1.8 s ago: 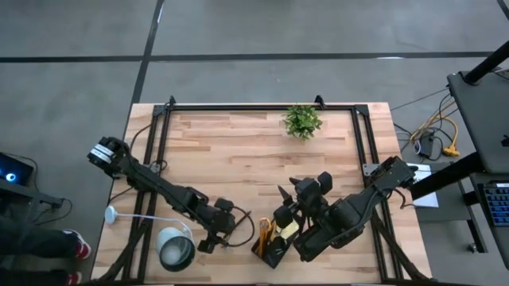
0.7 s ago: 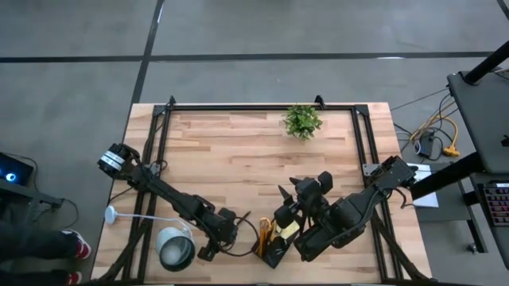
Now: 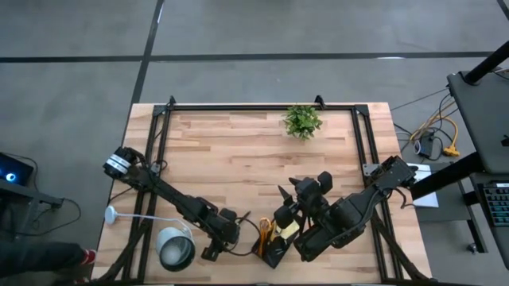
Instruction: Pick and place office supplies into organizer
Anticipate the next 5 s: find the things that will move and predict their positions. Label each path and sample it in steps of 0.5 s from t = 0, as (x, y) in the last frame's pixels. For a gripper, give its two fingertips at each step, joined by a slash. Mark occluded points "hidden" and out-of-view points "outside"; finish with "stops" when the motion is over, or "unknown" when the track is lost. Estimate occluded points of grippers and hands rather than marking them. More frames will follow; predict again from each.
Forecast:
small binder clip: hidden hidden hidden hidden hidden hidden (254, 221) (268, 228) hidden hidden hidden
robot's left gripper: (230, 243)/(226, 253) (230, 244)/(226, 252) (231, 247)/(229, 250) (232, 246)/(231, 249) (236, 237)/(235, 240) (243, 221)/(242, 224) (251, 219)/(250, 222) (267, 226)/(266, 229) (280, 240)/(279, 243) (286, 246)/(285, 249) (288, 218)/(287, 222)
robot's right gripper: (279, 185)/(288, 178) (279, 185)/(288, 178) (280, 185)/(288, 179) (280, 185)/(288, 179) (280, 186)/(288, 179) (281, 186)/(289, 179) (285, 168)/(294, 162) (288, 159)/(298, 152) (308, 140)/(317, 133) (313, 152)/(321, 144) (312, 199)/(318, 192)

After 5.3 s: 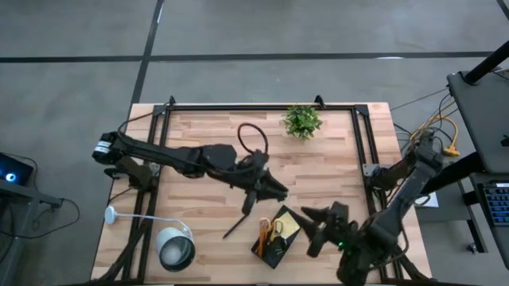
small binder clip: (286, 195) (285, 197) (284, 198) (284, 199) (285, 199) (284, 200) (283, 200) (280, 201) (274, 202) (280, 219) (289, 241)
robot's left gripper: (288, 193)/(287, 197) (284, 194)/(283, 197) (285, 194)/(284, 197) (285, 194)/(284, 197) (284, 195)/(283, 198) (284, 195)/(283, 198) (284, 196)/(283, 199) (285, 194)/(283, 200) (286, 189)/(282, 200) (275, 165)/(270, 178) (272, 162)/(267, 175)
robot's right gripper: (294, 213)/(300, 207) (280, 217)/(286, 208) (278, 213)/(284, 205) (272, 206)/(278, 199) (269, 207)/(276, 199) (270, 204)/(276, 197) (272, 202)/(274, 199) (272, 202)/(274, 199) (272, 204)/(274, 201) (276, 222)/(277, 219) (292, 246)/(294, 244)

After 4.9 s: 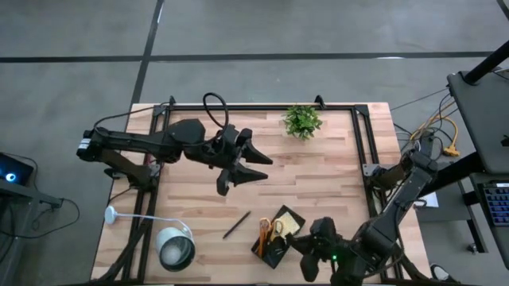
small binder clip: (288, 236) (292, 255) hidden hidden hidden (276, 252) stops
robot's left gripper: (272, 162)/(267, 175) (272, 163)/(268, 175) (273, 165)/(270, 178) (273, 166)/(270, 178) (272, 168)/(269, 180) (262, 177)/(261, 188) (241, 188)/(245, 197) (237, 217)/(243, 225) (235, 218)/(241, 226) stops
robot's right gripper: (291, 243)/(292, 240) (294, 264)/(296, 262) (278, 264)/(280, 262) (279, 261)/(281, 259) (276, 262)/(282, 256) (290, 245)/(299, 237) (310, 202)/(318, 194) (314, 196)/(322, 186) stops

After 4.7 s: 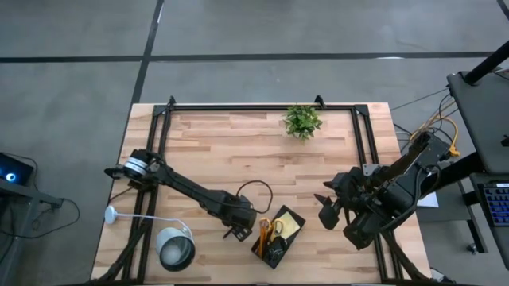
black pen: (237, 225) (235, 222) (235, 221) (236, 217) (241, 203) (251, 177) (262, 169) stops
robot's left gripper: (232, 220)/(238, 228) (234, 218)/(240, 226) (236, 219)/(236, 221) (238, 218)/(239, 219) (242, 206)/(242, 207) (251, 177)/(251, 178) (263, 166)/(264, 167) (265, 169)/(265, 169) stops
robot's right gripper: (314, 194)/(322, 184) (314, 193)/(322, 183) (314, 193)/(322, 183) (313, 191)/(321, 182) (312, 189)/(320, 180) (304, 180)/(312, 173) (292, 158)/(297, 153) (274, 163)/(280, 157) (263, 161)/(269, 156) (261, 156)/(265, 153) (261, 156)/(261, 155)

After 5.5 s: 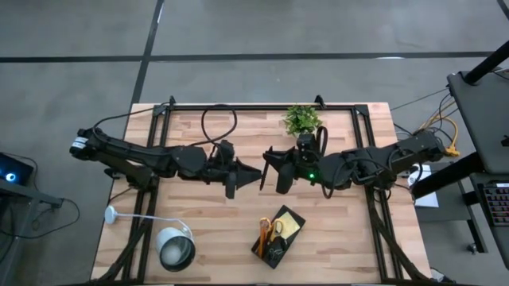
black pen: (266, 168) (278, 184) (272, 214) (268, 236) (265, 239) (264, 242) stops
robot's left gripper: (262, 171)/(263, 173) (243, 155)/(247, 162) (233, 141)/(237, 147) (235, 148)/(239, 154) (236, 154)/(239, 160) (236, 158)/(239, 165) (237, 159)/(239, 165) (237, 159)/(239, 166) (238, 160)/(238, 161) (235, 165)/(235, 166) (227, 179)/(227, 180)
robot's right gripper: (263, 155)/(263, 154) (273, 171)/(273, 170) (276, 201)/(276, 200) (257, 227)/(257, 226) (253, 229)/(254, 228) (253, 230)/(254, 229) (253, 235)/(255, 231) (246, 230)/(250, 224) (258, 214)/(258, 214) (275, 203)/(275, 203) (288, 166)/(288, 166)

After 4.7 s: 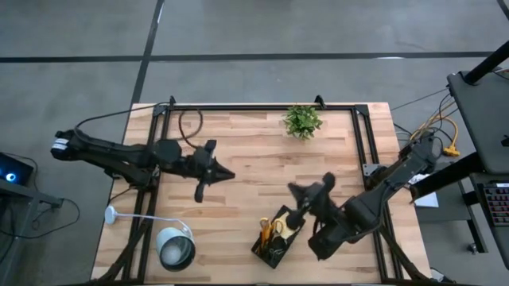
robot's left gripper: (236, 173)/(235, 174) (226, 182)/(225, 182) (220, 179)/(220, 180) (215, 168)/(215, 168) (210, 168)/(209, 169) (208, 169)/(208, 170) (201, 163)/(201, 164) (194, 159)/(194, 159) stops
robot's right gripper: (287, 186)/(287, 186) (267, 168)/(267, 168) (261, 160)/(261, 160) (291, 162)/(291, 162) (299, 172)/(299, 172) (309, 172)/(309, 171) (314, 168)/(314, 168) (319, 163)/(319, 163) (323, 161)/(323, 160) stops

